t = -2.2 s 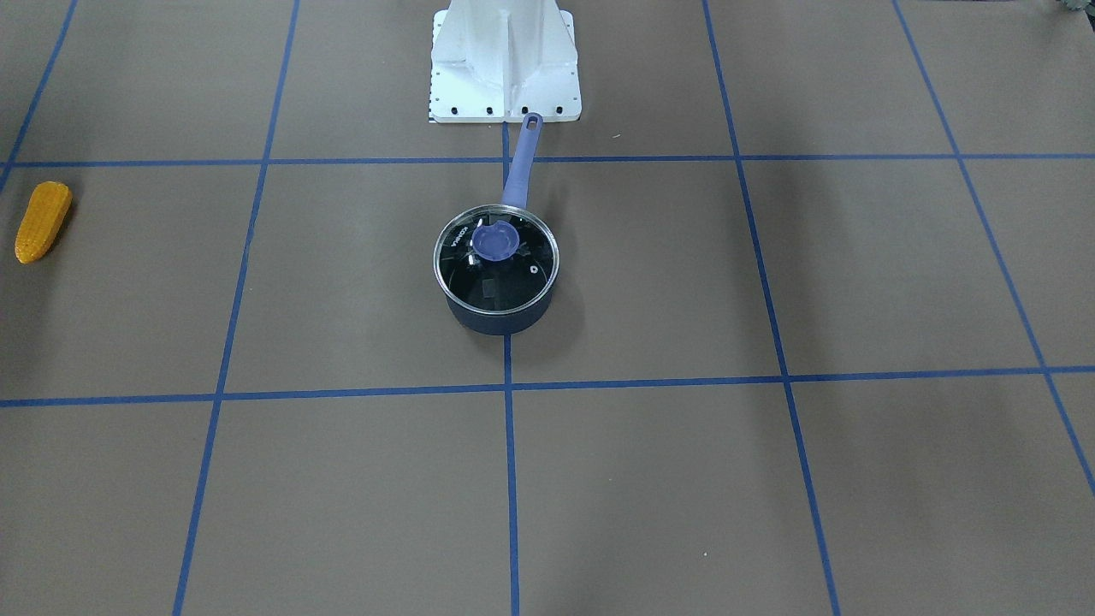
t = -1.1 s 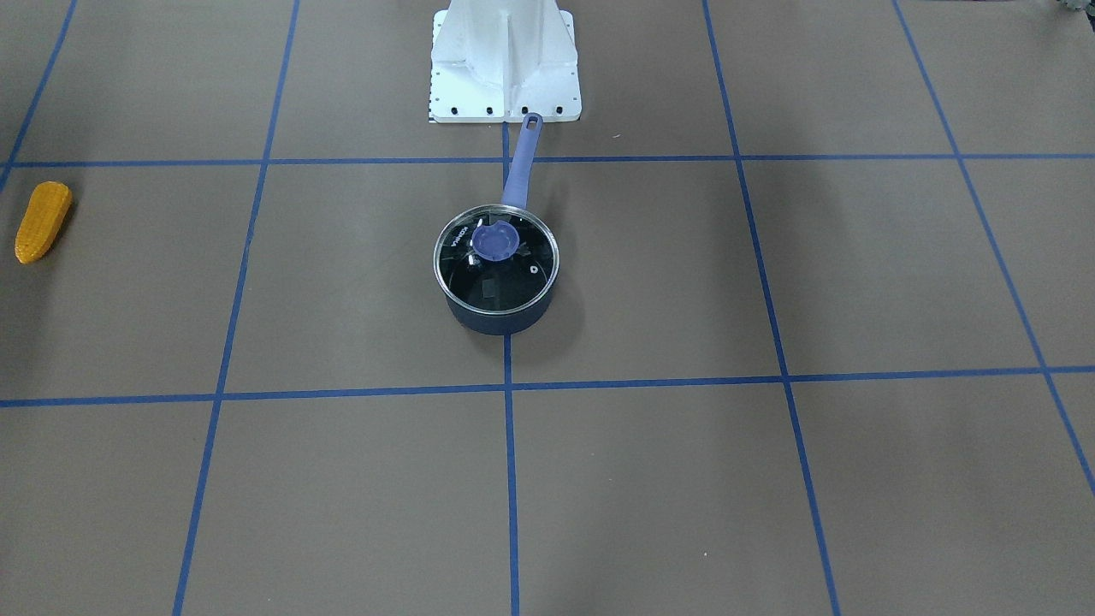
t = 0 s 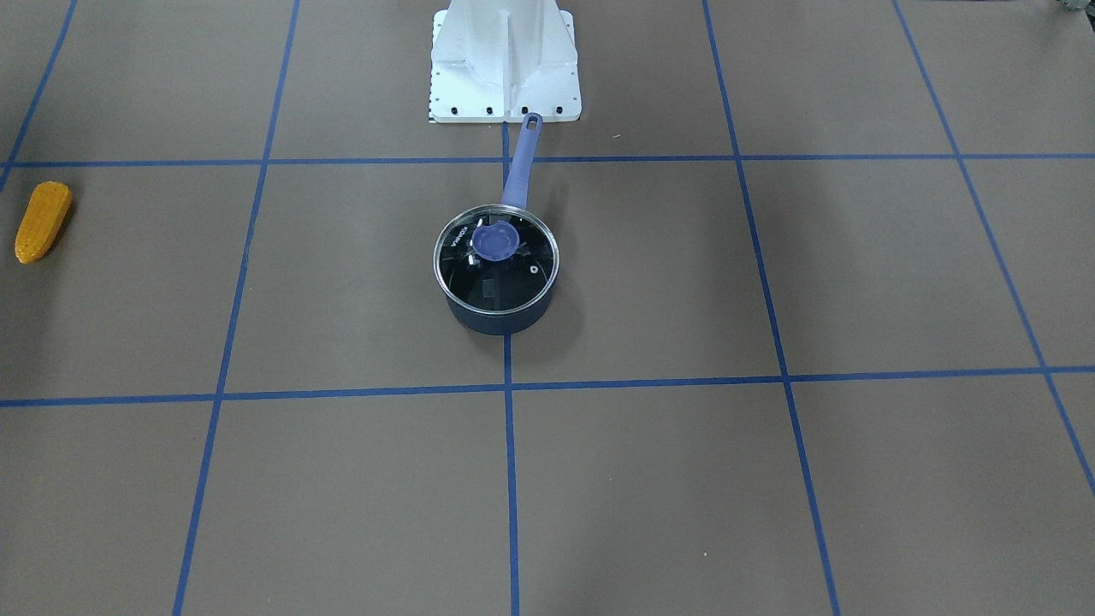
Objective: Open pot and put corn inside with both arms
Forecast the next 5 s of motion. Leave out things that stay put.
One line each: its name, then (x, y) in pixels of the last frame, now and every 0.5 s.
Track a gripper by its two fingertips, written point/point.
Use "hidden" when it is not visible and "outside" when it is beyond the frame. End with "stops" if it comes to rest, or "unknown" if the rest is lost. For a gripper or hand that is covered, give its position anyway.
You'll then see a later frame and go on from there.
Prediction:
glass lid with blue knob: (496, 257) (496, 257) (496, 257) (496, 257) (496, 257) (496, 257) (496, 257) (496, 257) (497, 258) (501, 254) (515, 239)
robot's left gripper: outside (1035, 313)/(957, 293) (805, 311)/(730, 304) (629, 254)/(558, 253) (524, 225)/(457, 231) (522, 226)/(459, 236) (526, 230)/(464, 240) (522, 242)/(461, 251) (519, 250)/(471, 257) (518, 246)/(474, 252) (525, 212)/(478, 216)

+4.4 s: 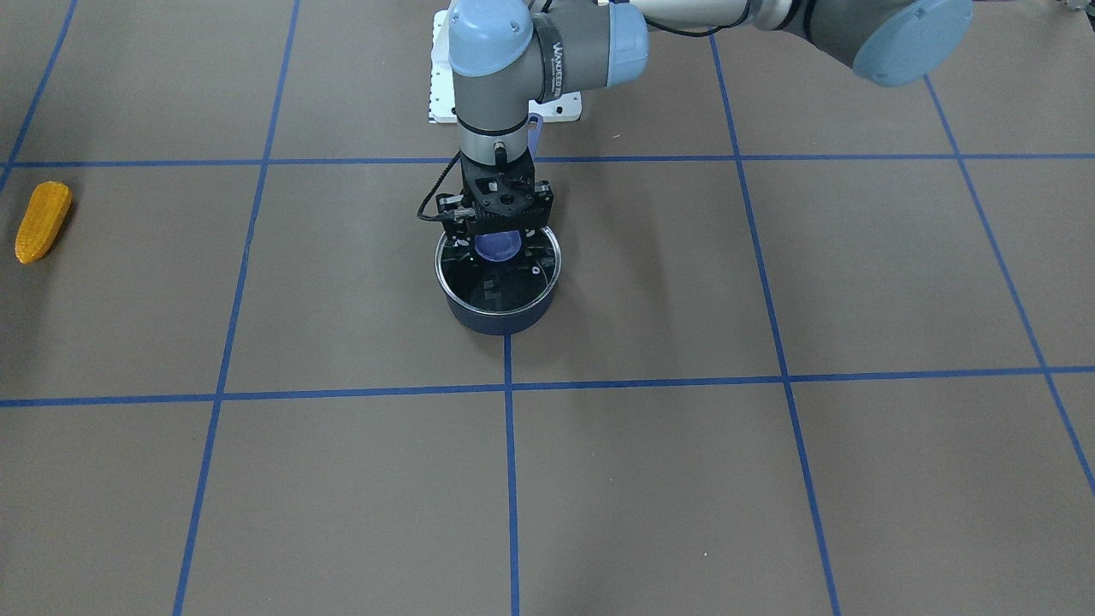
glass lid with blue knob: (498, 258) (511, 243) (525, 227) (654, 260) (763, 282) (812, 277) (862, 272) stops
robot's left gripper: (520, 251)/(476, 257) (517, 219)/(470, 223) (597, 222)/(549, 223) (702, 265)/(654, 259) (818, 281)/(772, 270) (878, 273)/(836, 258) (889, 274)/(851, 257) (890, 274)/(851, 257) (928, 282)/(871, 259) (1062, 306)/(989, 283) outside

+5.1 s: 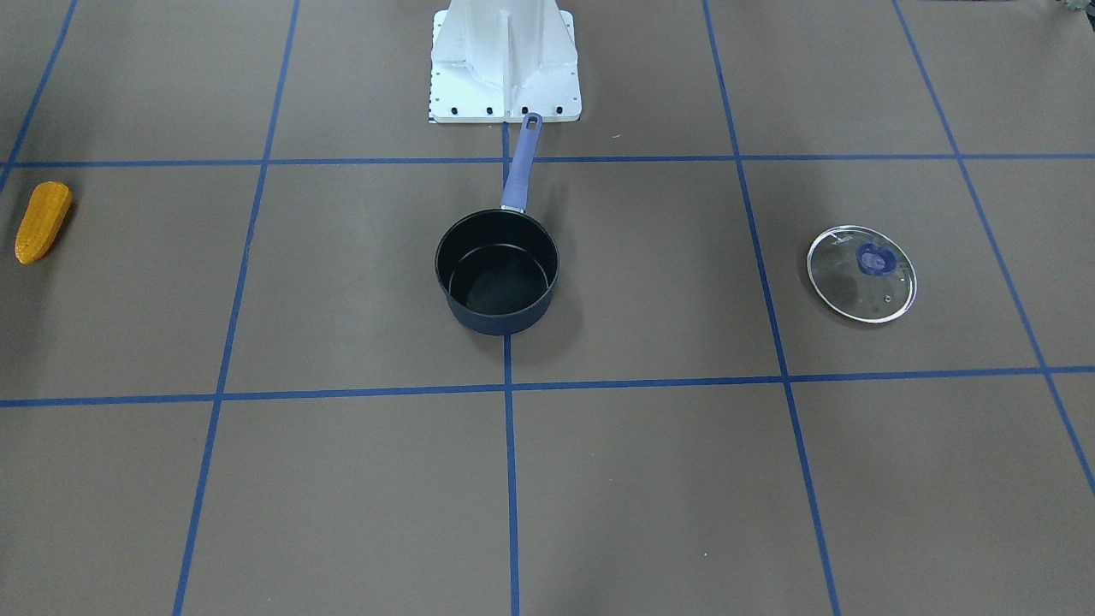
yellow corn cob: (43, 221) (43, 221) (43, 221) (45, 221) (47, 222) (86, 244) (147, 279) (247, 281) (363, 270) (479, 259) (490, 264)
robot's right gripper: outside outside (7, 238)/outside (52, 224)/outside (78, 217)/(19, 220) (72, 224)/(44, 226) (142, 267)/(115, 273) (321, 309)/(292, 317) (451, 282)/(421, 286) (499, 257)/(469, 259) (514, 273)/(485, 274)

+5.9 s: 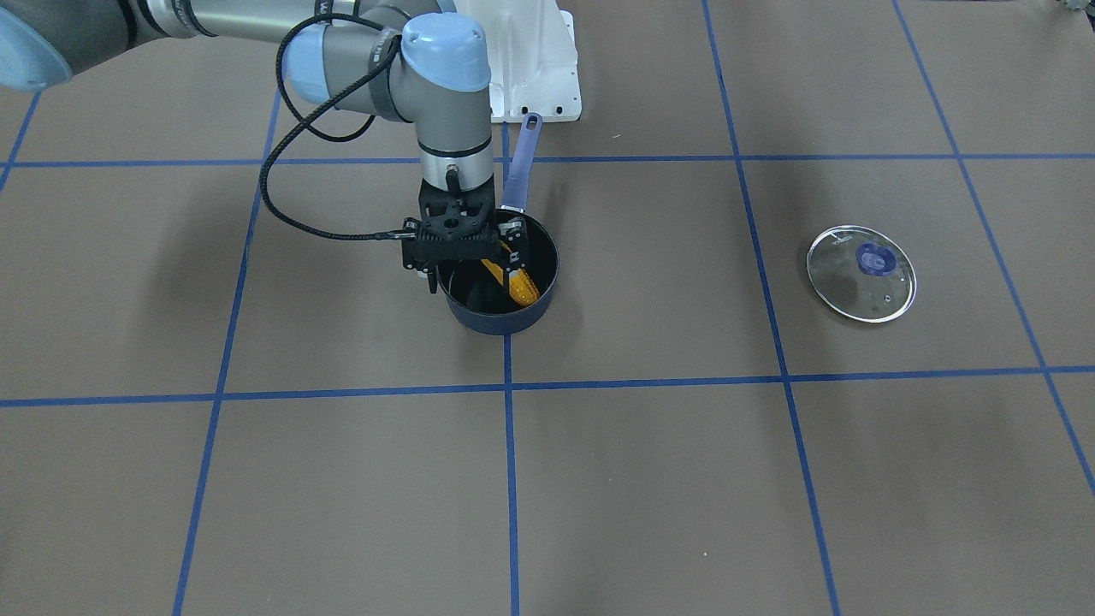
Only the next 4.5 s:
robot's right gripper: (505, 294)/(439, 295) (347, 372)/(268, 377) (101, 387)/(8, 405) outside outside stops

